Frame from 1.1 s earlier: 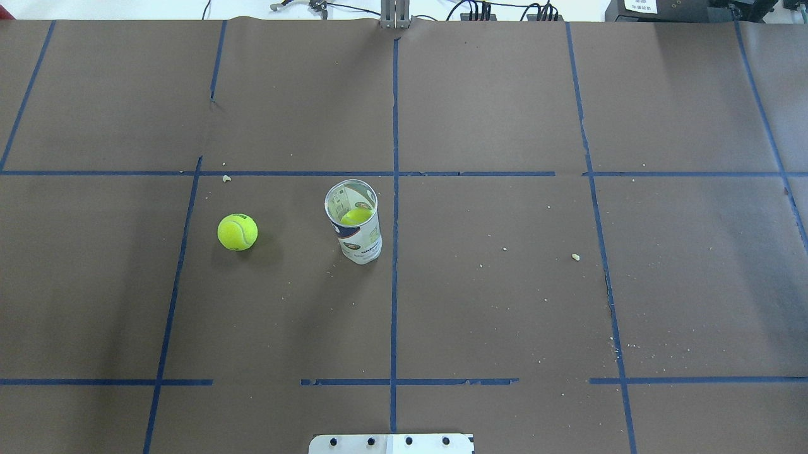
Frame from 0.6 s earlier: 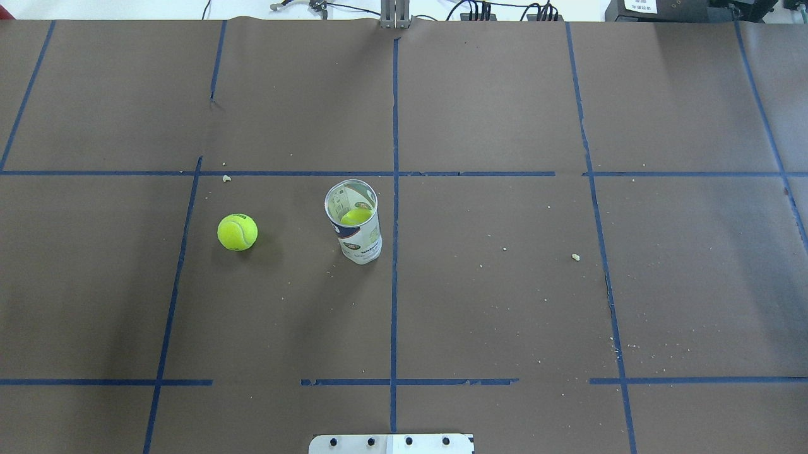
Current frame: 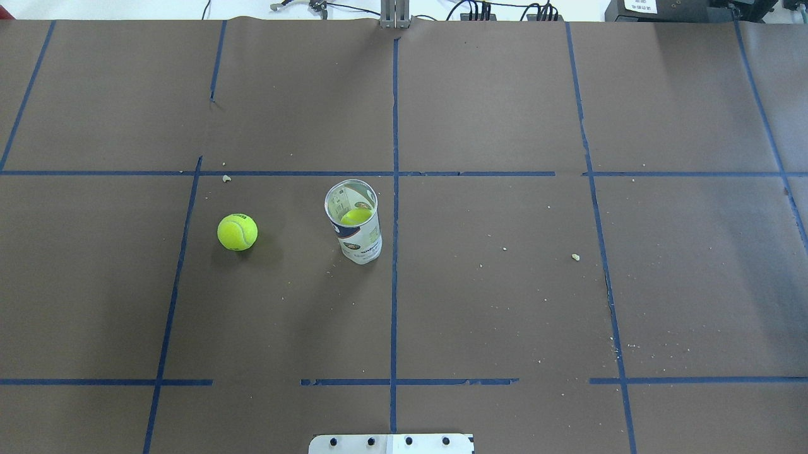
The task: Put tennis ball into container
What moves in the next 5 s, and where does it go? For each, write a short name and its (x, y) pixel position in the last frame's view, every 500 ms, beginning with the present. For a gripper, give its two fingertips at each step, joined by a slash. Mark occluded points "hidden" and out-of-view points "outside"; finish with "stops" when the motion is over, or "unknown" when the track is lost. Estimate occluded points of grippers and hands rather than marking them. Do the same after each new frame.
yellow tennis ball: (237, 232) (237, 232) (237, 232) (237, 232) (237, 232) (237, 232) (234, 233) (230, 233) (221, 210) (246, 177) (317, 178)
robot's left gripper: outside (38, 132)/(92, 127) (172, 171)/(222, 167) (202, 199)/(248, 198) (204, 206)/(249, 204) (212, 220)/(257, 217) (212, 226)/(258, 224) (219, 231)/(252, 230) (183, 203)/(218, 200) (215, 170)/(255, 163) (307, 177)/(345, 167)

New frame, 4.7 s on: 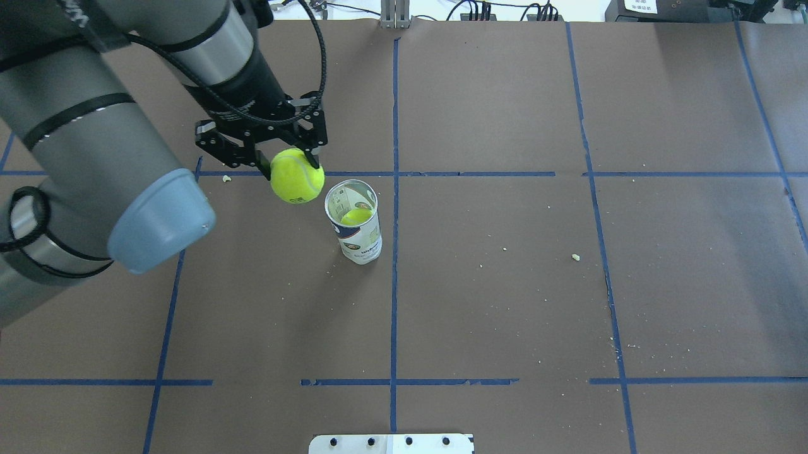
yellow tennis ball: (297, 177) (336, 180) (343, 184) (340, 187) (348, 207) stops
robot's left gripper: (270, 173)/(309, 164) (320, 180)/(357, 171) (324, 184)/(359, 175) (304, 189)/(363, 174) (291, 190)/(352, 174) (200, 148)/(258, 129) (15, 116)/(75, 114) outside outside outside outside

